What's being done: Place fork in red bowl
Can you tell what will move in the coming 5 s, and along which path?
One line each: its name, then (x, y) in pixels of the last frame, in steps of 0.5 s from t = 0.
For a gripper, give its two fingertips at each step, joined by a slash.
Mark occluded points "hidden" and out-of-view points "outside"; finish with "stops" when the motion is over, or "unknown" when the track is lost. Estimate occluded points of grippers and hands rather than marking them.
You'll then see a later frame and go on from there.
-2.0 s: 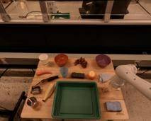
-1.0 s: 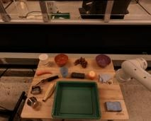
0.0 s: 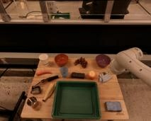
small metal fork: (103, 74) (99, 70) (95, 68) (92, 67) (88, 65) (85, 63) (81, 61) (80, 61) (79, 61) (78, 60) (77, 60)
robot's right gripper: (108, 71)/(108, 70) (103, 68)/(103, 67) (97, 65)/(97, 65) (91, 64)/(90, 62) (90, 62)/(90, 61) (89, 61)/(88, 60) (86, 59)/(86, 58) (85, 58)/(85, 57) (84, 57)/(84, 56) (82, 57)/(81, 56) (79, 56)/(79, 56)

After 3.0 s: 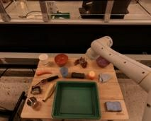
small metal fork: (81, 61) (80, 61) (79, 61) (78, 60) (77, 60) (76, 59) (75, 59) (74, 59) (73, 58) (72, 58) (70, 57)
robot's right gripper: (86, 59)/(86, 58) (85, 58)/(85, 57) (84, 57)/(84, 56) (82, 57)/(81, 56) (79, 56)/(79, 56) (79, 56)/(78, 55) (77, 55)/(76, 55) (74, 56)/(73, 55) (73, 56)/(72, 55) (74, 55)/(72, 54) (72, 54)/(72, 53)

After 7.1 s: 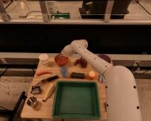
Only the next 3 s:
small metal fork: (61, 56) (62, 56) (62, 57) (62, 57) (61, 57) (61, 59) (62, 61)
robot's right gripper: (62, 54)/(61, 53) (63, 54)/(62, 53) (63, 54)/(63, 54) (63, 54)/(63, 54) (64, 56)/(60, 52) (66, 59)/(58, 49) (66, 59)/(58, 49)

